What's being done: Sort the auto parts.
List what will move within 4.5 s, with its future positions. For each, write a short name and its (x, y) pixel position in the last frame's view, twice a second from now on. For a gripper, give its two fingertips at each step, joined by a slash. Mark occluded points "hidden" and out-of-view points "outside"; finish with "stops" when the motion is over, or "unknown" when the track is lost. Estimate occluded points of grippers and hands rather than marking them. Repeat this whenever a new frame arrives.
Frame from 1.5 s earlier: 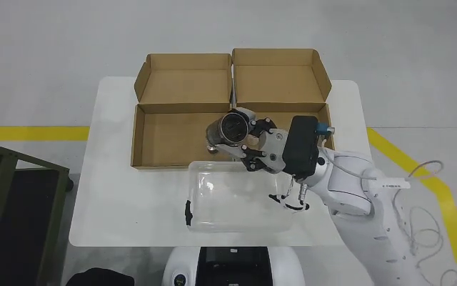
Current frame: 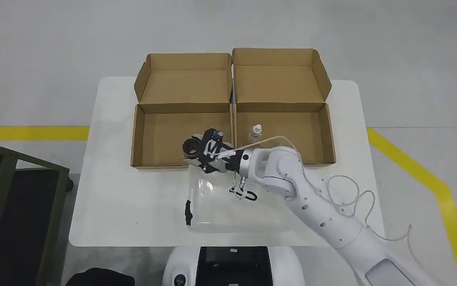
robot's right gripper: (185, 160)/(193, 140) (180, 149)/(189, 131) (183, 149)/(191, 133) (183, 150)/(191, 133) (178, 150)/(196, 115) (186, 138)/(211, 92) (236, 151)/(266, 106) (290, 156)/(333, 122) (322, 159)/(373, 131) (323, 158)/(375, 132)

